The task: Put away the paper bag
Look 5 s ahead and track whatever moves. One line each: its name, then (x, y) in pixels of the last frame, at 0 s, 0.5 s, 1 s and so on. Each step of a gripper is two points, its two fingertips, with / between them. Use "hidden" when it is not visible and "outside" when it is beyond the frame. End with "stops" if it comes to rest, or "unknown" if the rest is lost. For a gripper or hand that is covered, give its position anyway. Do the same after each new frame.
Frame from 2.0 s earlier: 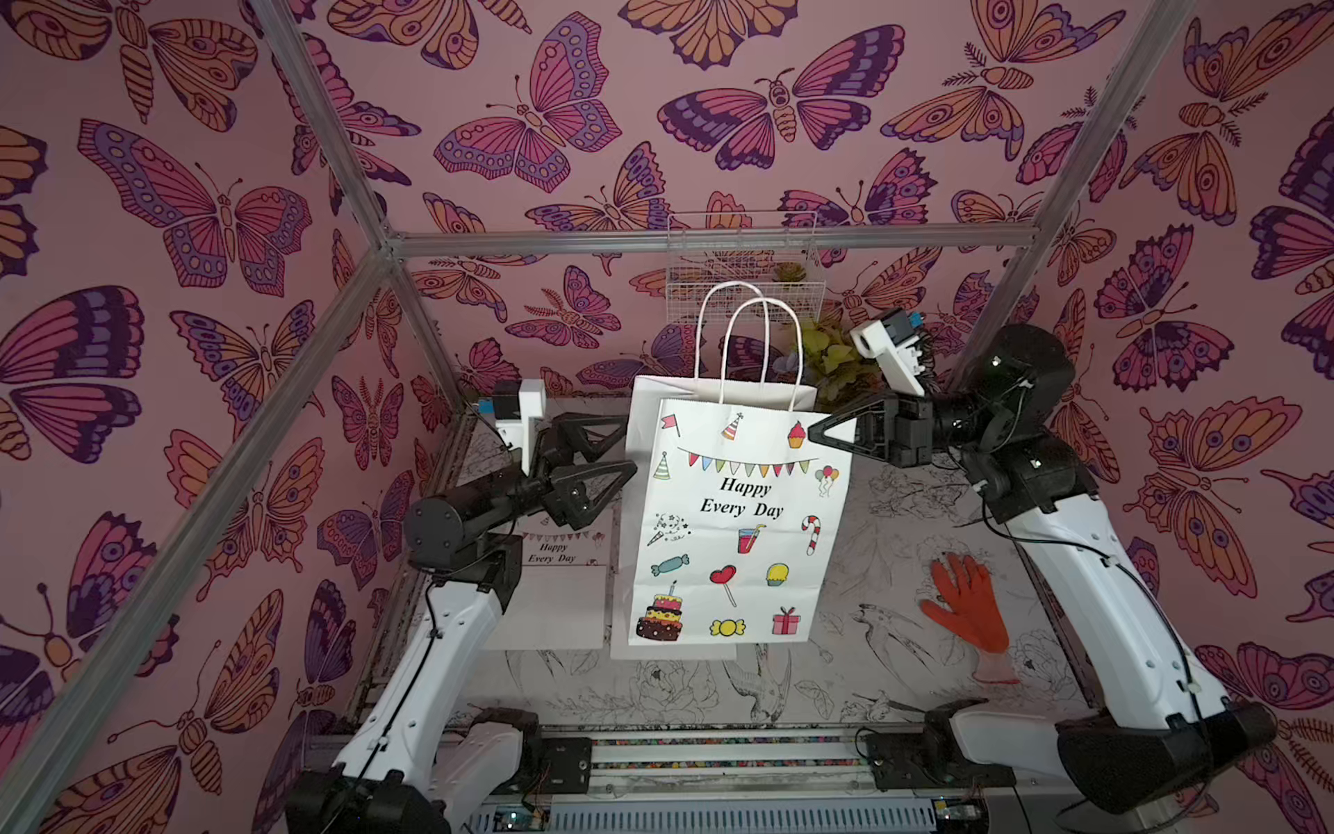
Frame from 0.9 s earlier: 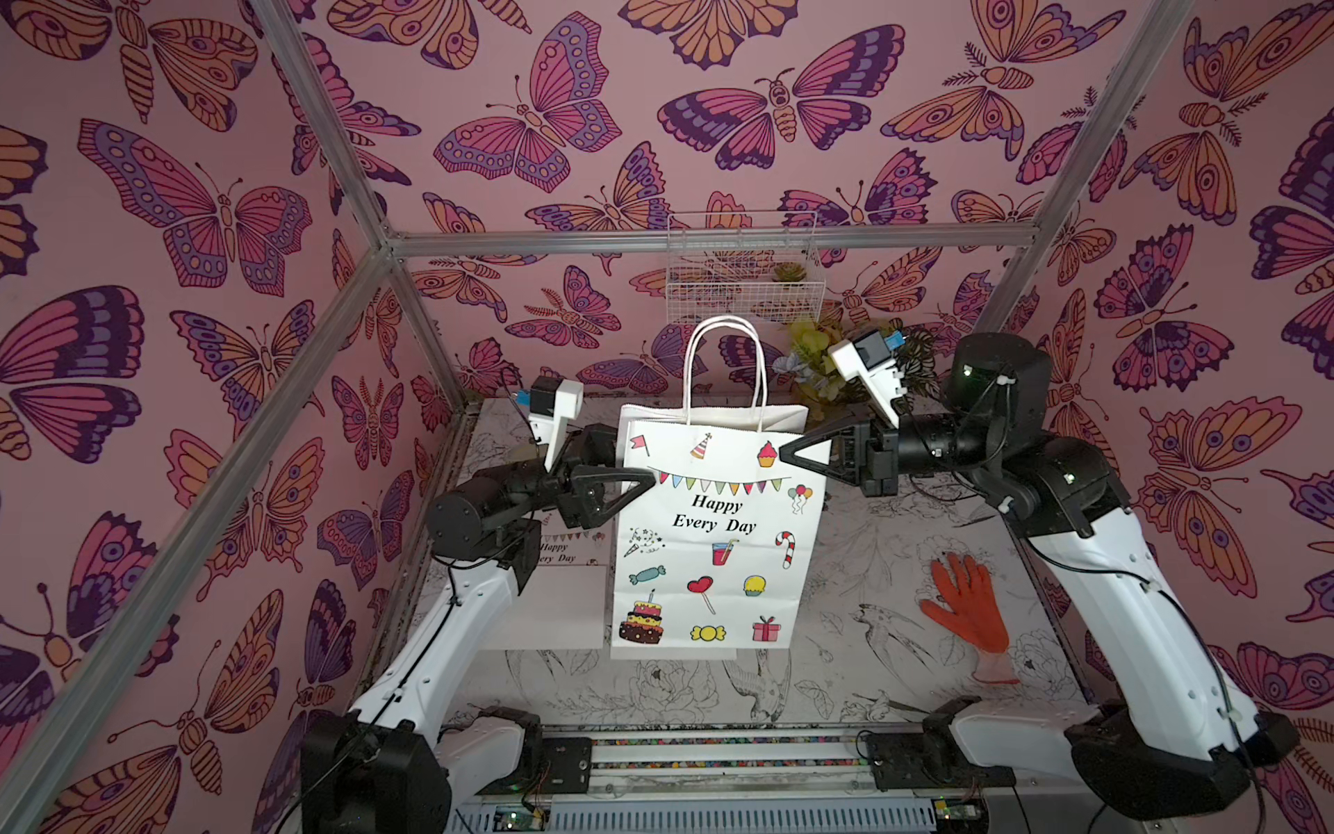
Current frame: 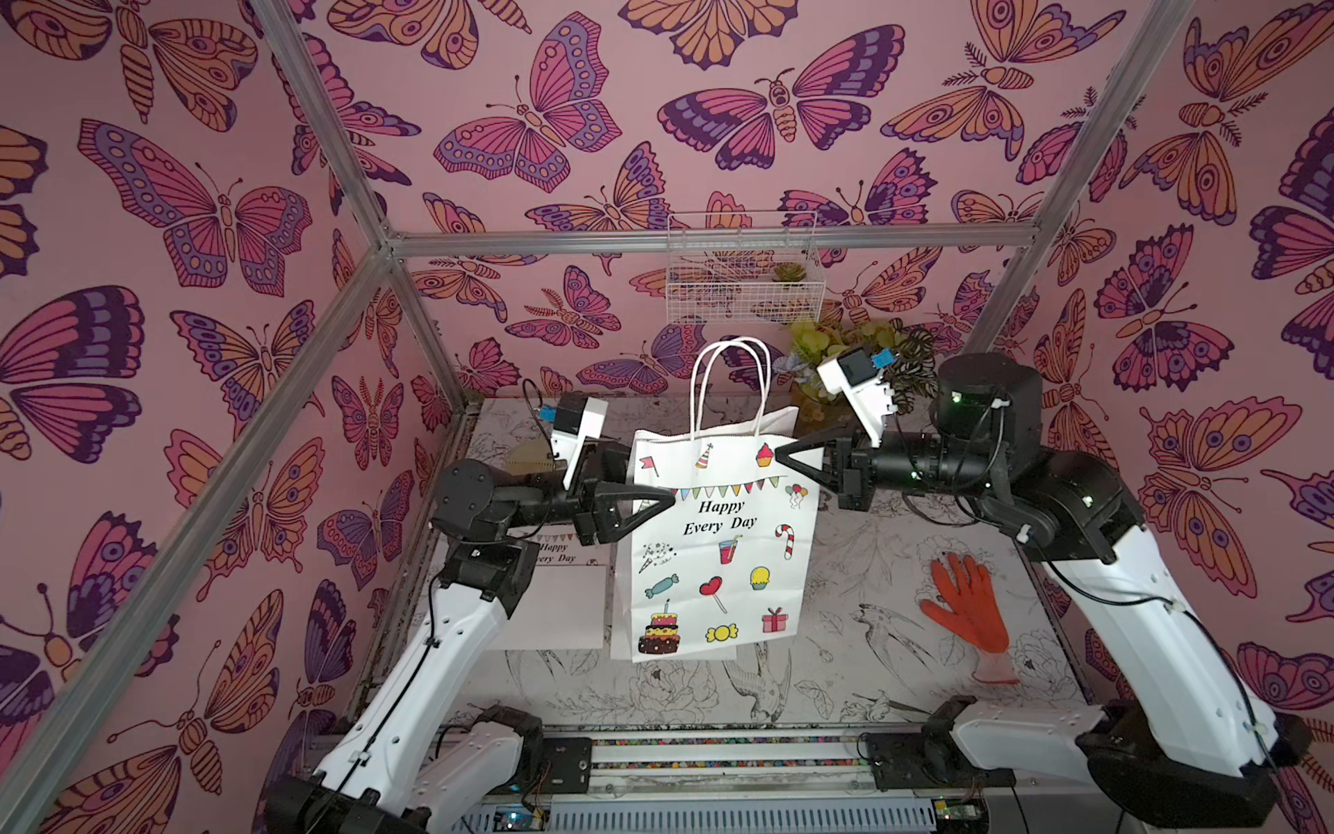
white printed paper gift bag: (717, 532) (719, 538) (720, 544) (721, 549) (720, 547) (706, 515) (696, 463) (701, 461) (702, 456) (708, 471) (715, 486)
robot's left gripper: (675, 469)/(673, 498) (671, 463)/(672, 493) (655, 459)/(662, 487) (649, 466)/(655, 479) (650, 470)/(650, 471) (644, 456)/(644, 457) (626, 387)/(626, 388) (631, 367)/(631, 367) (632, 361)/(631, 361) (646, 391)/(646, 391) (660, 404)/(659, 404)
robot's right gripper: (777, 453)/(778, 453) (782, 460)/(782, 459) (778, 467)/(779, 467) (776, 473)/(776, 472) (775, 475)/(776, 474) (806, 509)/(838, 472) (833, 481)/(882, 462) (810, 496)/(828, 473) (817, 516)/(814, 480) (828, 482)/(818, 435) (819, 451)/(803, 402)

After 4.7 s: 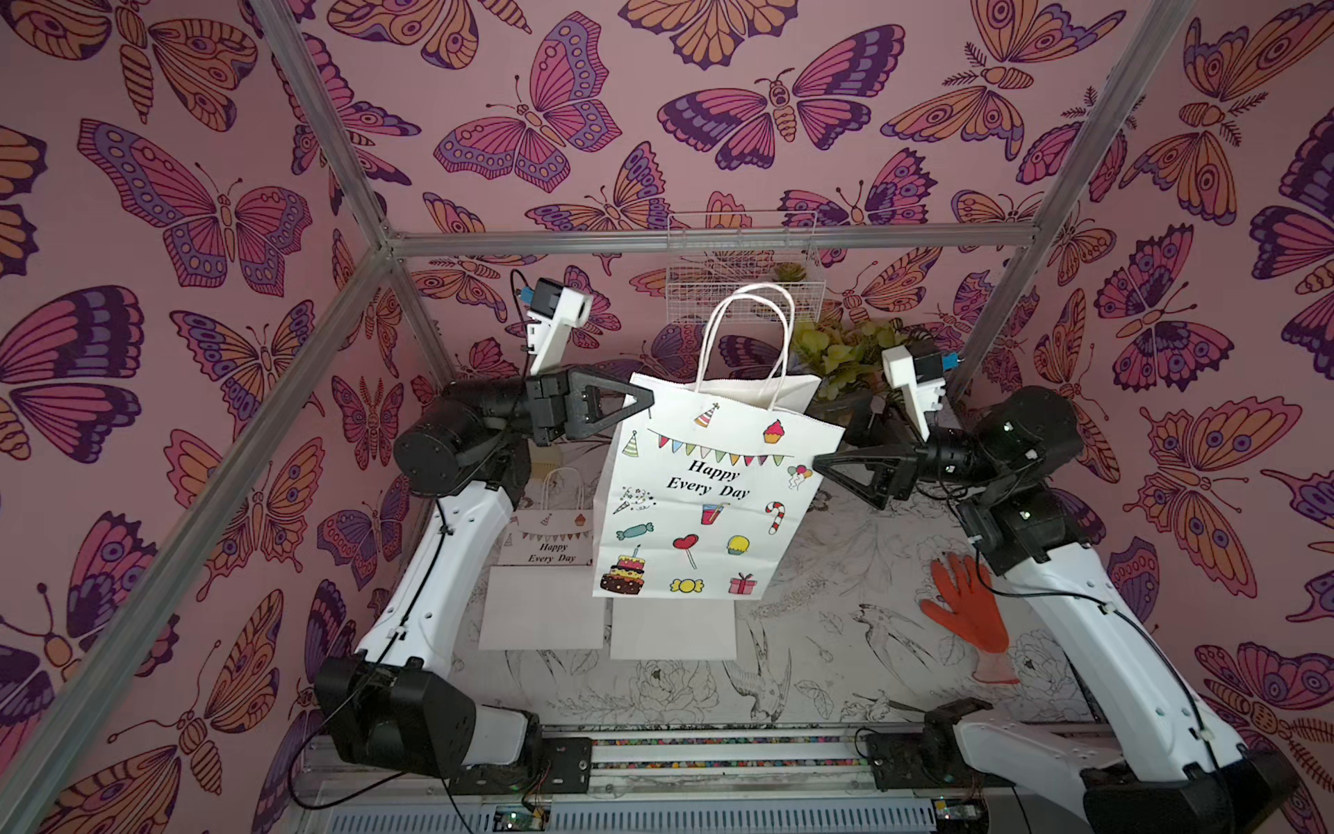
white printed paper gift bag: (711, 480) (718, 490) (722, 498) (716, 498) (715, 498) (750, 523) (759, 513) (744, 519) (732, 517) (742, 502) (750, 498)
robot's left gripper: (653, 399)/(652, 399) (663, 397)/(663, 397) (663, 381)/(662, 381) (655, 401)/(654, 402) (655, 401)/(652, 407) (628, 393)/(636, 444) (622, 427)/(647, 470) (641, 434)/(654, 482) (678, 451)/(681, 467) (684, 456)/(685, 460) (693, 456)/(694, 463)
robot's right gripper: (818, 463)/(804, 419) (812, 468)/(790, 413) (804, 454)/(791, 419) (769, 446)/(760, 426) (766, 437)/(765, 436) (787, 454)/(786, 453) (788, 439)/(787, 438) (770, 437)/(770, 436) (755, 434)/(755, 433) (775, 428)/(775, 427) (781, 428)/(781, 428)

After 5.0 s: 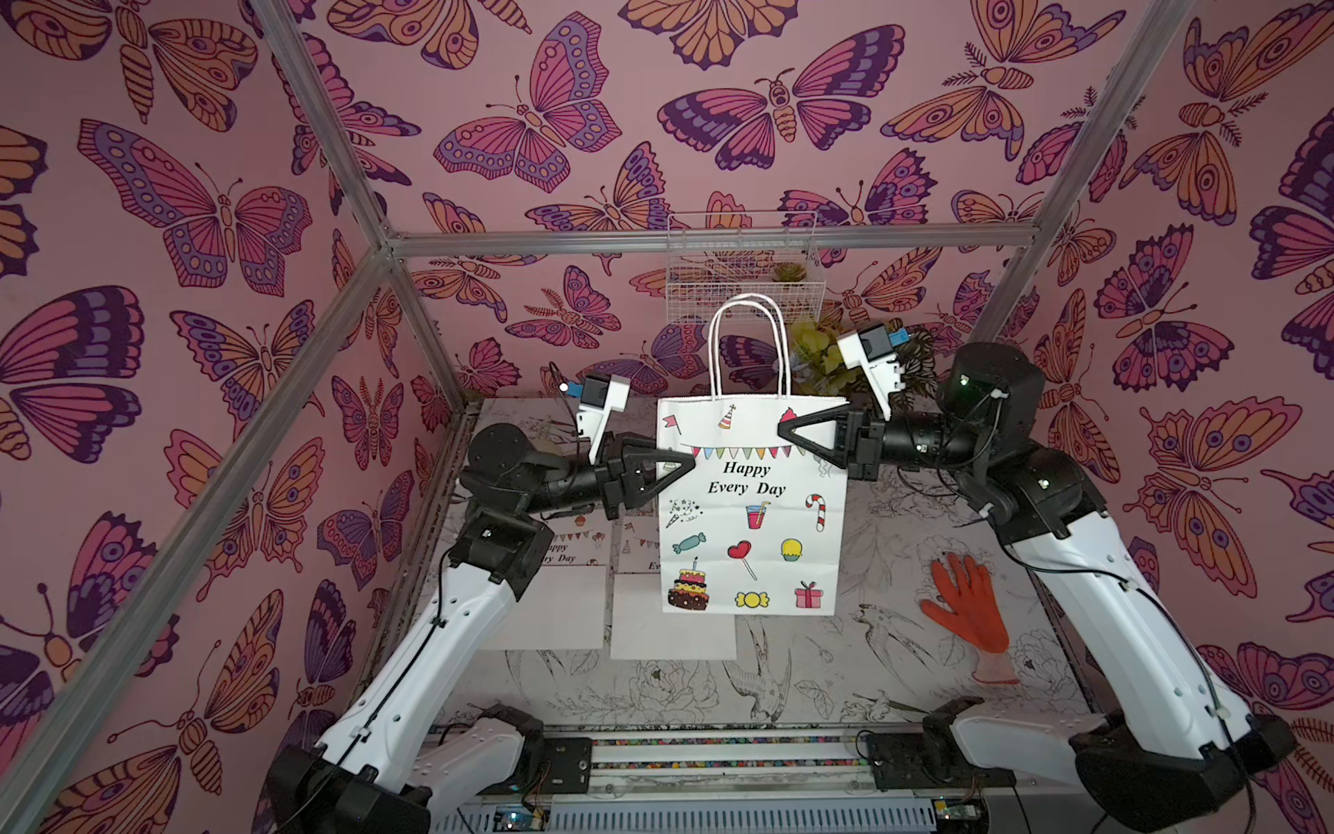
white printed paper gift bag: (750, 498) (754, 501) (758, 503) (765, 509) (788, 469) (782, 457) (761, 467) (757, 473) (761, 498) (777, 521) (767, 498)
robot's left gripper: (693, 456)/(694, 463) (698, 463)/(698, 464) (695, 460)/(696, 461) (696, 459)/(695, 478) (661, 461)/(669, 503) (662, 492)/(663, 540) (685, 507)/(683, 541) (688, 529)/(687, 531) (683, 512)/(683, 514) (681, 463)/(676, 523) (683, 449)/(677, 496)
robot's right gripper: (781, 428)/(781, 428) (786, 440)/(787, 435) (792, 479)/(788, 468) (798, 472)/(797, 472) (823, 435)/(823, 435) (813, 418)/(812, 417) (794, 424)/(794, 424) (785, 423)/(784, 423) (783, 445)/(783, 445) (792, 459)/(792, 459) (796, 464)/(796, 464)

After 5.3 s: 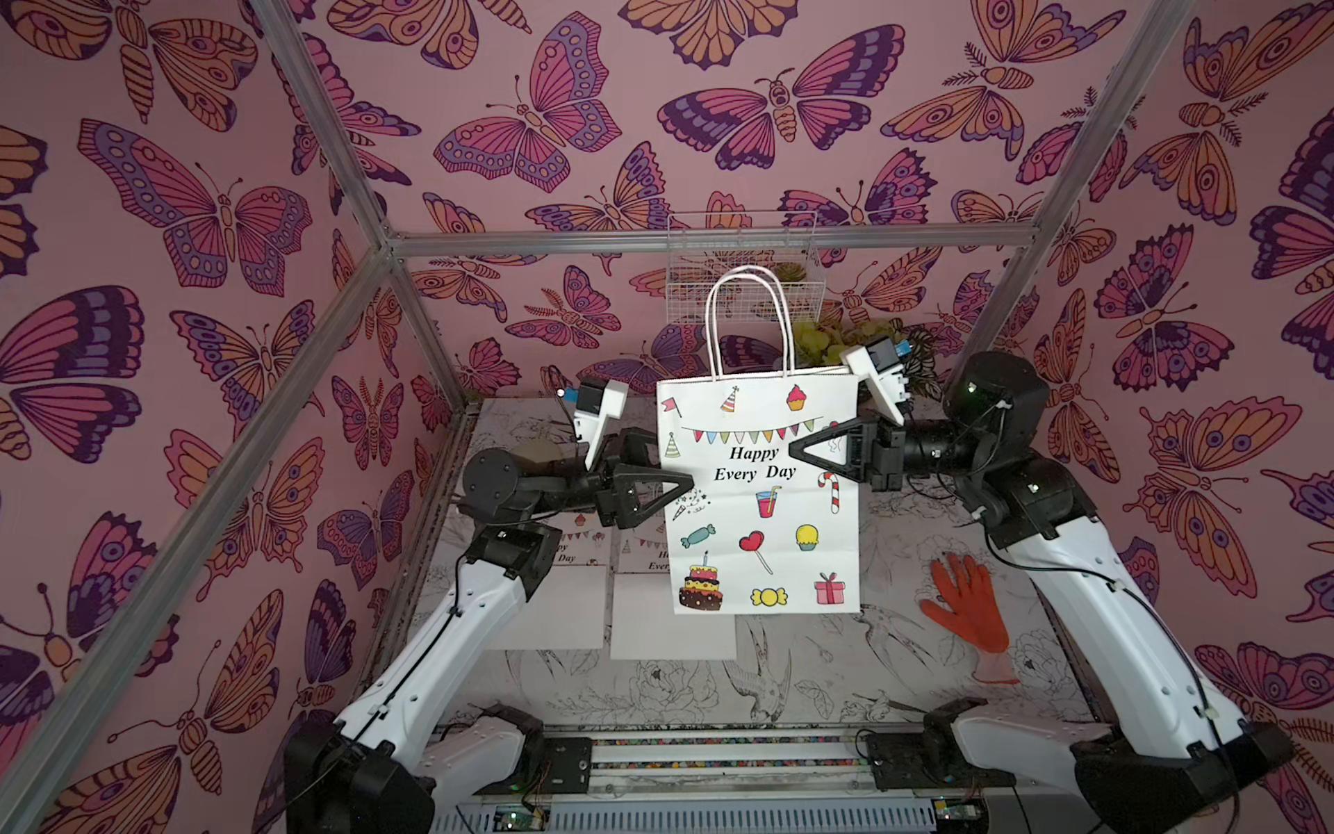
robot's left gripper: (695, 452)/(692, 482) (710, 461)/(709, 474) (720, 476)/(720, 477) (723, 481)/(723, 482) (722, 482)/(722, 483) (720, 473)/(720, 488) (719, 483)/(715, 505) (726, 500)/(723, 511) (724, 503)/(724, 504) (722, 501)/(721, 502) (720, 487)/(717, 509)
robot's right gripper: (792, 450)/(792, 450) (803, 442)/(803, 442) (802, 448)/(802, 448) (802, 479)/(801, 465) (803, 497)/(803, 493) (797, 499)/(797, 499) (807, 486)/(807, 485) (806, 475)/(806, 475) (808, 486)/(804, 478) (808, 510)/(806, 504) (808, 513)/(808, 513)

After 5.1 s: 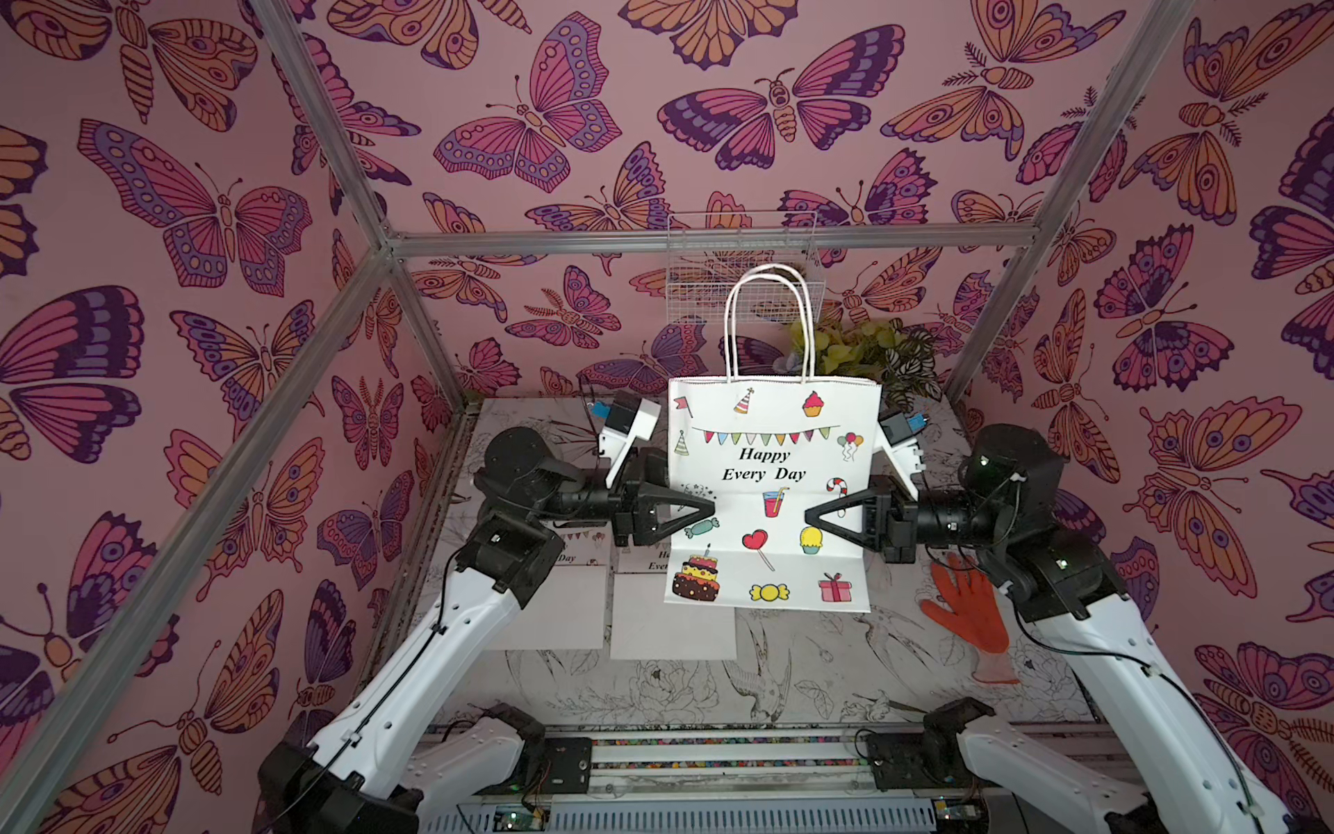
white printed paper gift bag: (771, 484) (771, 506) (770, 505) (767, 513) (765, 522) (768, 512) (773, 489) (777, 467) stops
robot's left gripper: (716, 483)/(714, 509) (695, 476)/(697, 485) (699, 476)/(700, 481) (694, 455)/(702, 486) (692, 467)/(693, 471) (681, 466)/(682, 468) (693, 463)/(699, 499) (711, 478)/(712, 509) (716, 493)/(716, 498) stops
robot's right gripper: (808, 517)/(808, 516) (812, 534)/(812, 534) (810, 535)/(809, 534) (809, 541)/(809, 541) (809, 549)/(808, 549) (810, 551)/(810, 551) (815, 549)/(815, 549) (815, 505)/(815, 504) (812, 498)/(812, 497) (817, 506)/(815, 500) (823, 495)/(823, 493)

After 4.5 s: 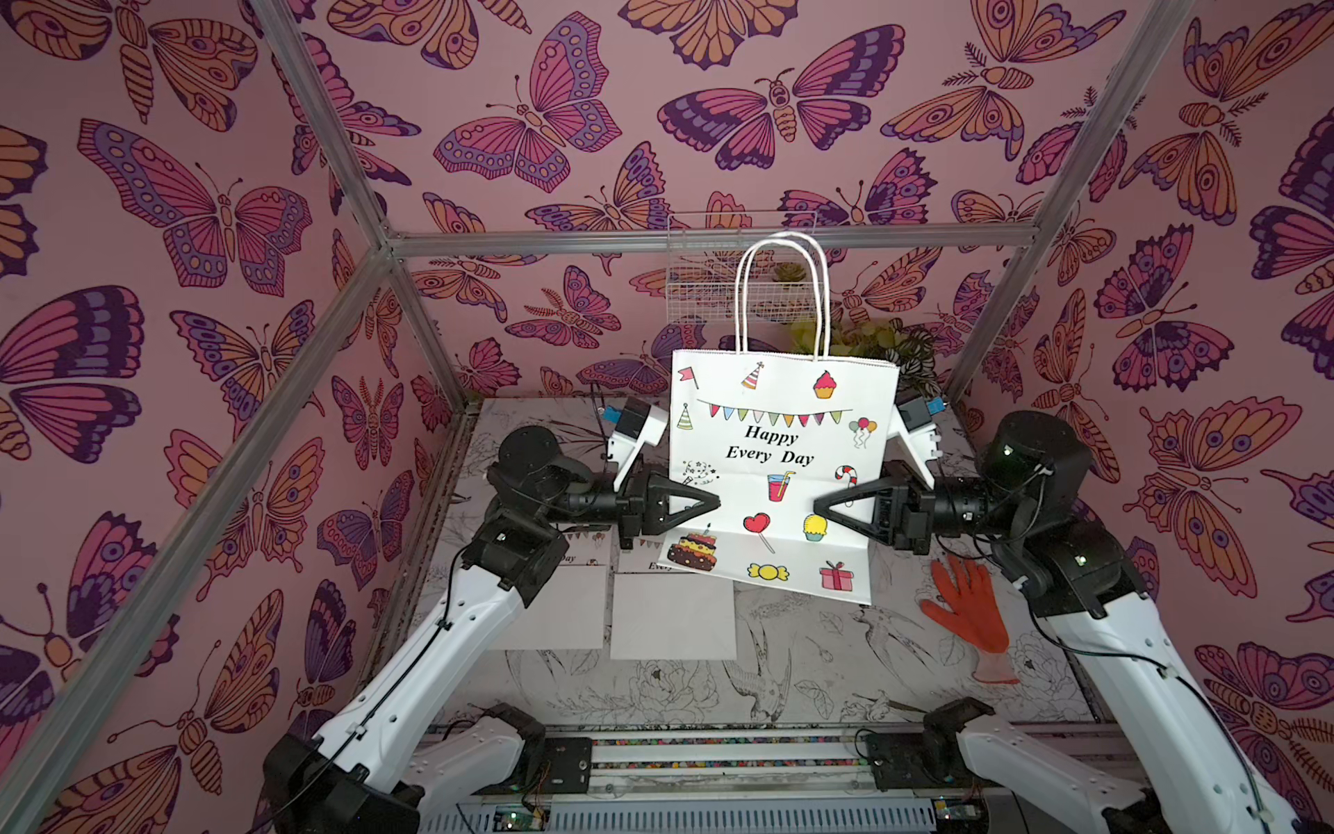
white printed paper gift bag: (775, 467) (775, 466) (774, 465) (771, 459) (771, 460) (770, 458) (767, 457) (767, 455) (770, 450) (773, 444) (774, 434)
robot's left gripper: (717, 501)/(717, 502) (717, 500)/(717, 501) (716, 500)/(716, 501) (717, 497)/(717, 498) (715, 499)/(715, 500) (712, 497)/(712, 498) (712, 495)/(712, 495) (711, 495)/(711, 496) (710, 494)/(710, 495) (706, 475)/(709, 512) (701, 505)/(683, 580)
robot's right gripper: (817, 506)/(815, 500) (823, 495)/(823, 493) (825, 473)/(823, 466) (826, 458)/(821, 443) (838, 435)/(834, 422) (854, 407)/(852, 402) (817, 495)/(806, 476) (810, 482)/(809, 479) (813, 490)/(810, 480) (813, 483)/(812, 483) (819, 472)/(819, 472)

